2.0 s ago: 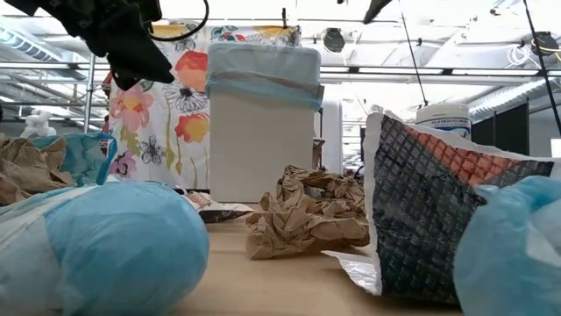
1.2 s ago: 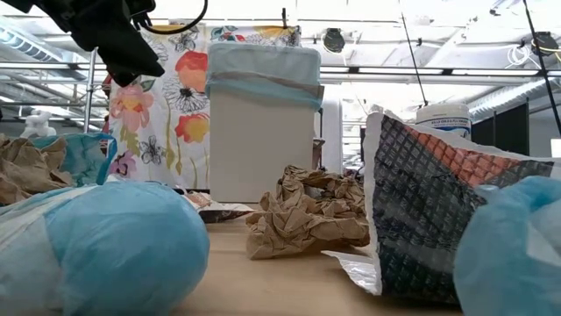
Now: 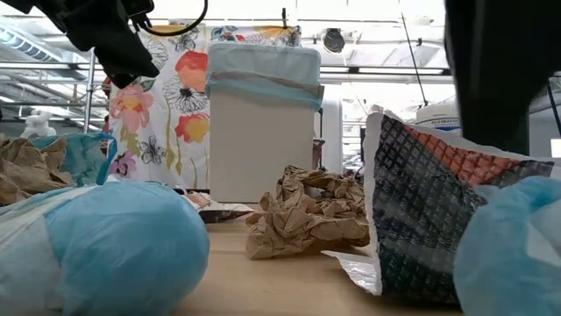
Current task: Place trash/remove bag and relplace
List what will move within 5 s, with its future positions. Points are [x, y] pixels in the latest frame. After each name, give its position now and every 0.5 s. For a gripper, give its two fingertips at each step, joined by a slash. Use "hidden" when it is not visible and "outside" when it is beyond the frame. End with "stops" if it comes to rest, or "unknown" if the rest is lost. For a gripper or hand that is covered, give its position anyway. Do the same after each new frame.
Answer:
black and orange padded mailer: [456, 211] [456, 209] [379, 37] hidden hidden hidden hidden hidden hidden hidden hidden
robot's left gripper: [155, 73]/[148, 61] [154, 73]/[147, 60] [155, 72]/[148, 60] [167, 77]/[164, 67] [174, 80]/[174, 70] [172, 80]/[172, 69] [164, 85]/[163, 73] [155, 83]/[151, 70] [151, 82]/[145, 68] [148, 80]/[143, 66] [152, 77]/[146, 64]
robot's right gripper: [485, 95]/[479, 140] [494, 171]/[492, 174] [376, 13]/[376, 14] outside [274, 31]/[274, 31] [279, 15]/[285, 26] outside/[304, 0] outside outside outside [431, 86]/[432, 86]

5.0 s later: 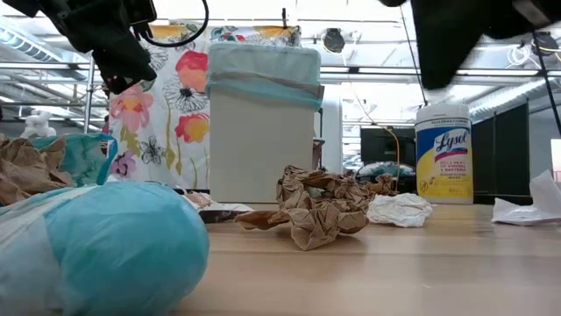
blue plastic bundle: hidden hidden hidden hidden [510, 169] [371, 25] hidden hidden hidden hidden hidden
robot's left gripper: [152, 77]/[146, 64] [156, 78]/[151, 65] [155, 79]/[150, 65] [153, 78]/[148, 65] [151, 78]/[145, 64] [160, 84]/[157, 71] [178, 80]/[177, 69] stops
robot's right gripper: [431, 86]/[432, 86] outside outside outside [501, 166]/[509, 168] [364, 13]/[366, 14] outside [269, 42]/[274, 46] [277, 33]/[286, 45] [359, 28]/[370, 36] [385, 17]/[401, 27]

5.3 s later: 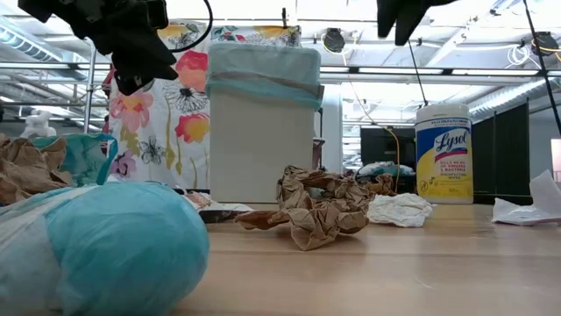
small brown paper scrap: [381, 189] [381, 189] [381, 189] [381, 189] [381, 189] [381, 189] [381, 189] [386, 189] [403, 146] [378, 46] [339, 18]
robot's left gripper: [175, 76]/[173, 63] [169, 58]/[166, 43] [159, 71]/[156, 57] [159, 70]/[155, 56] [159, 70]/[155, 55] [161, 71]/[158, 57] [167, 75]/[165, 63] stops
robot's right gripper: [382, 40]/[398, 47] [358, 65]/[376, 71] [342, 50]/[362, 58] [341, 40]/[362, 49] [365, 123]/[387, 129] [382, 150]/[399, 154] [377, 176]/[393, 179] [384, 200]/[386, 201] [397, 147]/[397, 148] [371, 54]/[371, 54] [334, 2]/[334, 2]

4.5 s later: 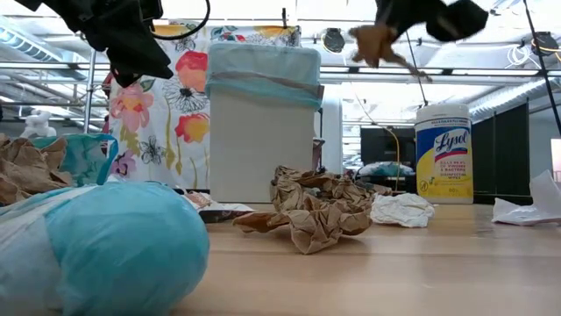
small brown paper scrap: [378, 46] [339, 18] [316, 2] hidden hidden hidden hidden hidden hidden hidden hidden
white paper scrap: [535, 205] [535, 205] [535, 205] [535, 205] [535, 205] [535, 205] [535, 205] [535, 205] [512, 174] [456, 95] [353, 24]
robot's left gripper: [170, 75]/[168, 64] [170, 76]/[168, 64] [170, 76]/[168, 64] [170, 77]/[169, 65] [171, 78]/[170, 66] [171, 78]/[170, 66] [162, 85]/[160, 74] [158, 82]/[154, 70] [157, 81]/[154, 68] [161, 81]/[159, 69] [167, 80]/[167, 69]
robot's right gripper: [371, 54]/[371, 54] [334, 2]/[334, 2] [292, 6]/[292, 6] [276, 55]/[281, 62] [301, 31]/[309, 41] [361, 37]/[373, 45] [442, 77]/[464, 83] [526, 154]/outside [537, 209]/[559, 213] [471, 110]/[472, 110] [353, 18]/[353, 18]

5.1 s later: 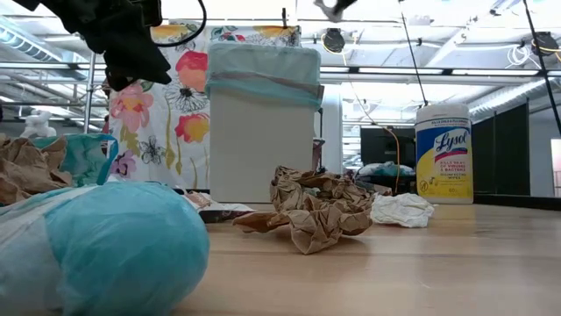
robot's left gripper: [168, 81]/[168, 69] [179, 78]/[180, 68] [179, 77]/[181, 66] [178, 76]/[179, 65] [182, 70]/[181, 59] [181, 65]/[180, 53] [181, 65]/[180, 53] [181, 65]/[180, 52] [179, 63]/[177, 50] [145, 86]/[141, 73] [119, 100]/[110, 84]
robot's right gripper: [334, 15]/[334, 15] [292, 62]/[292, 62] [286, 62]/[293, 66] [292, 14]/[300, 23] [329, 22]/[341, 30] [326, 22]/[339, 30] [326, 22]/[339, 30] [326, 22]/[339, 30] [332, 27]/[345, 34] [363, 82]/[381, 90] [398, 85]/[420, 96]

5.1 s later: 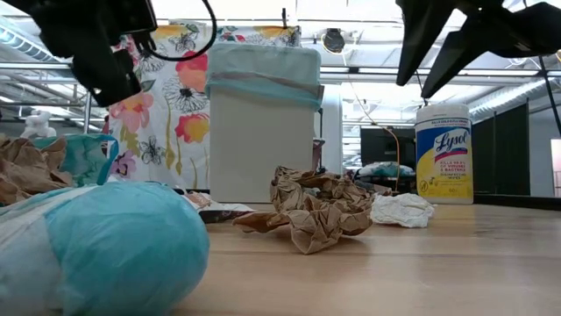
printed snack wrapper: [215, 208] [215, 208] [215, 208] [215, 208] [215, 208] [215, 208] [215, 208] [214, 208] [215, 197] [222, 172] [228, 152]
robot's left gripper: [124, 94]/[114, 77] [161, 77]/[154, 59] [164, 98]/[158, 81] [166, 98]/[161, 82] [164, 60]/[157, 44] [161, 63]/[146, 56] [156, 152]/[136, 157] [173, 179]/[153, 188] [202, 195]/[187, 205] [196, 201]/[195, 202] [217, 122]/[217, 122]
robot's right gripper: [401, 83]/[422, 94] [408, 79]/[429, 91] [411, 78]/[431, 90] [409, 77]/[430, 90] [409, 74]/[430, 87] [409, 74]/[429, 87] [407, 73]/[428, 87] [403, 69]/[425, 84] [401, 67]/[423, 82] [398, 65]/[420, 81] [391, 98]/[414, 113]

